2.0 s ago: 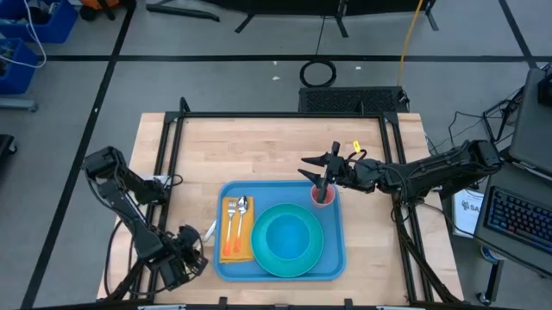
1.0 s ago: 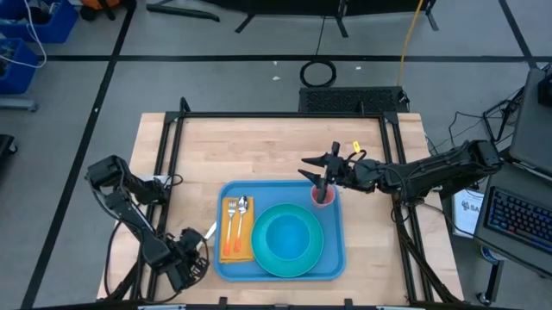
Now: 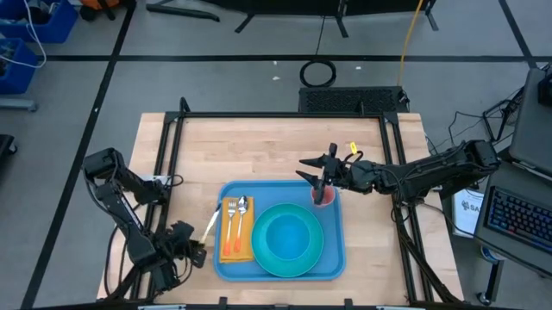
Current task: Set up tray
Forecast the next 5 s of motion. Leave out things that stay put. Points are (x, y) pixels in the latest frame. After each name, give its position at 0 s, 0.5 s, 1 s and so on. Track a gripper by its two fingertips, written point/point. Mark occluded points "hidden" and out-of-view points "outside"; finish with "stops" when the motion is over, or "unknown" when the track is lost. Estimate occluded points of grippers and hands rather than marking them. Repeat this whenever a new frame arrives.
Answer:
table knife with pale handle: (207, 232) (225, 220) (241, 217) (246, 220) stops
robot's left gripper: (199, 243)/(202, 245) (221, 232)/(224, 234) (236, 231)/(239, 232) (244, 234)/(246, 234) (245, 235)/(248, 235) (245, 234)/(249, 234) (246, 231)/(250, 231) (245, 228)/(249, 229) (238, 216)/(240, 222) (249, 233)/(248, 241) (242, 216)/(241, 223)
robot's right gripper: (296, 170)/(299, 161) (296, 170)/(299, 161) (296, 166)/(300, 156) (300, 145)/(305, 136) (304, 131)/(310, 122) (304, 131)/(310, 122) (303, 132)/(309, 123) (303, 133)/(308, 124) (295, 157)/(297, 147) (299, 178)/(299, 168) (302, 186)/(302, 176)

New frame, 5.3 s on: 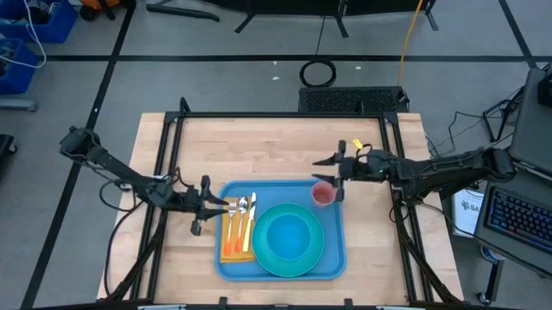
robot's left gripper: (230, 205)/(229, 212) (220, 203)/(219, 209) (215, 201)/(213, 207) stops
robot's right gripper: (310, 176)/(310, 166) (328, 176)/(327, 167) (340, 178)/(339, 168) (348, 174)/(348, 164) stops

